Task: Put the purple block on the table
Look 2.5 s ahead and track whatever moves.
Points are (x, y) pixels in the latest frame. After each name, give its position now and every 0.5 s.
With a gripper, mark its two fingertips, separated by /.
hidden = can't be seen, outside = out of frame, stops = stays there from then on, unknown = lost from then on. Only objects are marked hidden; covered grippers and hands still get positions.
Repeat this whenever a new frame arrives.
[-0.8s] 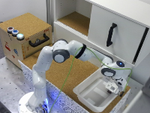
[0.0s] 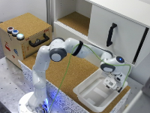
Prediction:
purple block: (108, 86) (100, 79) hidden hidden hidden hidden
gripper: (113, 85)/(110, 83) (106, 76)/(103, 74) (93, 69)/(90, 67) (82, 68)/(80, 66) (82, 72)/(80, 70) (84, 75)/(81, 73)

